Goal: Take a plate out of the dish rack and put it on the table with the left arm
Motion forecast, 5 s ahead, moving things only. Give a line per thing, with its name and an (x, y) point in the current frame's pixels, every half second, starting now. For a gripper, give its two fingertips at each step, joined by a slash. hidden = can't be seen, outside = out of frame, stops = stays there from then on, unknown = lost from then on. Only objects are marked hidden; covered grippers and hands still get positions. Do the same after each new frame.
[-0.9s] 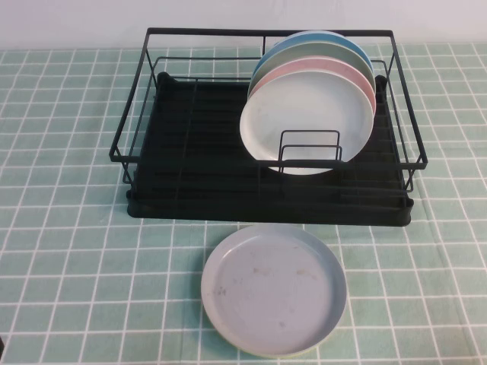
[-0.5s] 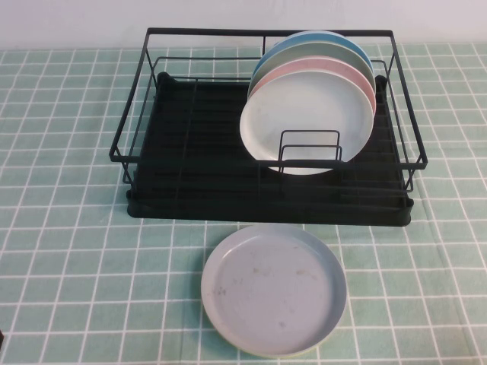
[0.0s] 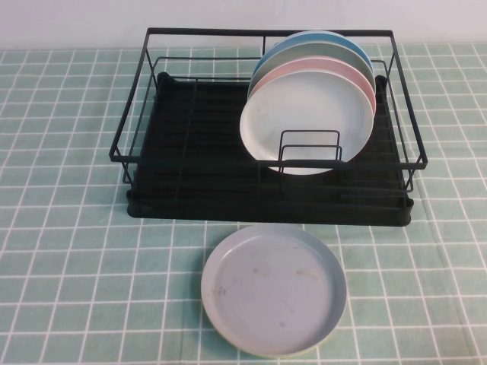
white plate: (307, 122) (307, 122) (307, 122) (307, 122) (307, 122) (307, 122) (308, 122) (312, 122) (317, 123) (302, 68) (299, 124)
robot's left gripper: outside outside outside (220, 147)/(220, 147) (271, 106)/(272, 107) (283, 73)/(304, 100) (296, 73)/(313, 100) (300, 70)/(316, 97) (308, 82)/(317, 95) (278, 40)/(281, 46) (242, 34)/(247, 36)

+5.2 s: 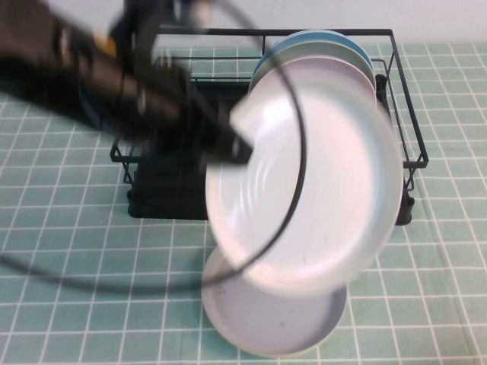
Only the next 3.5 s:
white plate: (304, 186) (284, 274) (283, 278) (277, 287) (278, 292) stops
robot's left gripper: (250, 152)/(254, 154) (236, 255)/(240, 255) (229, 266)/(251, 272) (203, 240)/(233, 258) (122, 206)/(122, 206) (89, 245)/(89, 245) (41, 289)/(42, 289) outside

